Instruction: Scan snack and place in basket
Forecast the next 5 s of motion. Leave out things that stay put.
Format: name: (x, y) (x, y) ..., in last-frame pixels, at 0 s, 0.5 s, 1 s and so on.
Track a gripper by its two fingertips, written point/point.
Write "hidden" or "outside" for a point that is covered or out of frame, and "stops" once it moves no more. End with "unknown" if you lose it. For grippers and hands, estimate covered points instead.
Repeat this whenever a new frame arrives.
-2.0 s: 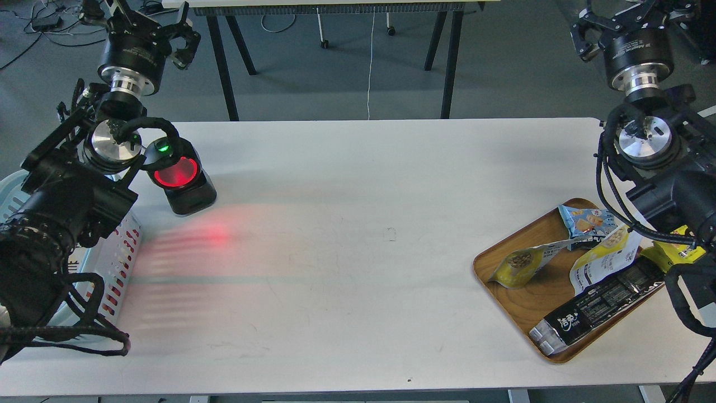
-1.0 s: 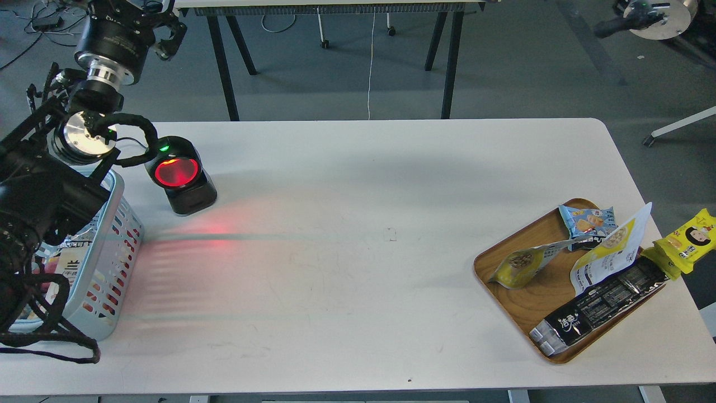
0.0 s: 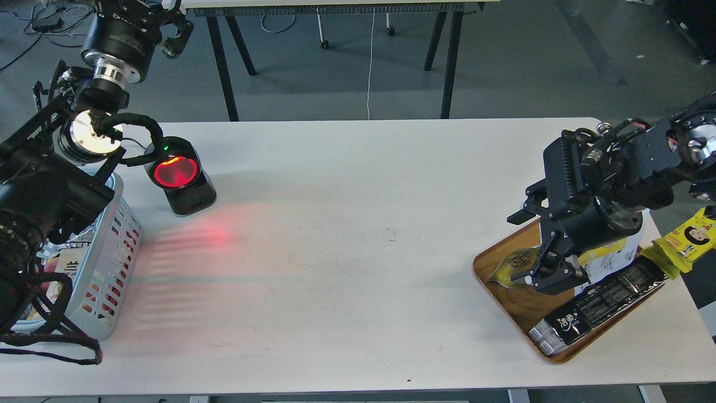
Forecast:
yellow and white snack pouch: (530, 262) (529, 263) (525, 260) (521, 256) (480, 214) (403, 202) (362, 225) (346, 245) (343, 249) (346, 255) (347, 255)
robot's left gripper: outside/(188, 2) outside/(191, 2) outside/(191, 2) outside/(191, 2) outside/(190, 2) outside/(191, 2) outside outside outside outside outside
robot's right gripper: (514, 279)/(512, 228) (527, 259)/(524, 224) (533, 248)/(532, 234) (537, 247)/(537, 245) (515, 210)/(515, 210) (420, 188)/(420, 188) (379, 214)/(379, 214) (362, 232)/(362, 227) (345, 226)/(346, 209) (347, 113)/(365, 95) outside/(511, 21)

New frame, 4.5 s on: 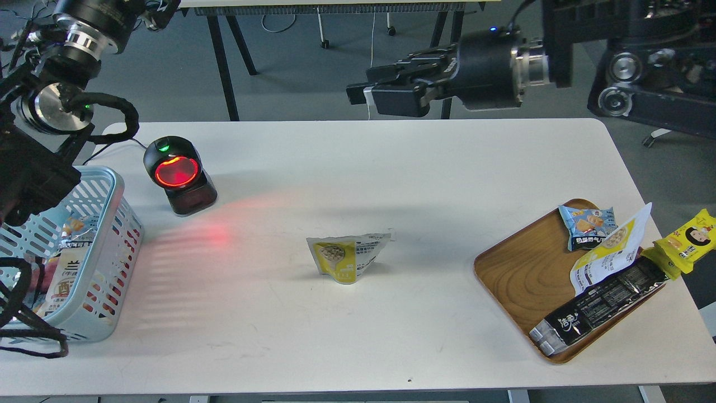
yellow and white snack pouch: (347, 255) (347, 255) (347, 255) (347, 255) (347, 255) (349, 256) (341, 252) (300, 219) (232, 196) (222, 192) (223, 192)
robot's left gripper: outside outside (395, 65)/(361, 49) (400, 229)/(386, 178) (370, 258)/(360, 221) (351, 243)/(350, 240) (344, 239)/(344, 239) (292, 203)/(292, 203) (231, 180)/(231, 180) (217, 176)/(217, 176) (223, 176)/(223, 176)
robot's right gripper: (356, 98)/(374, 83) outside/(522, 13) outside (626, 5)/(572, 43) outside/(566, 36) outside/(559, 37) outside/(564, 34) outside/(568, 32) outside/(570, 26) stops

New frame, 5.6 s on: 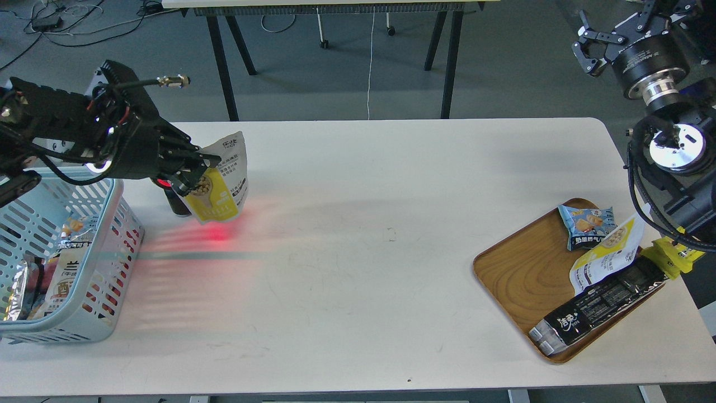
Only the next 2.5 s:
yellow and white snack pouch: (216, 179) (126, 169) (16, 167) (30, 198) (38, 219) (38, 219)
robot's left gripper: (215, 164)/(215, 164) (90, 120)/(90, 120) outside (56, 163)/(5, 128) outside/(95, 31) outside
robot's right gripper: outside/(581, 16) outside/(587, 16) outside/(587, 17) outside/(599, 1) outside outside

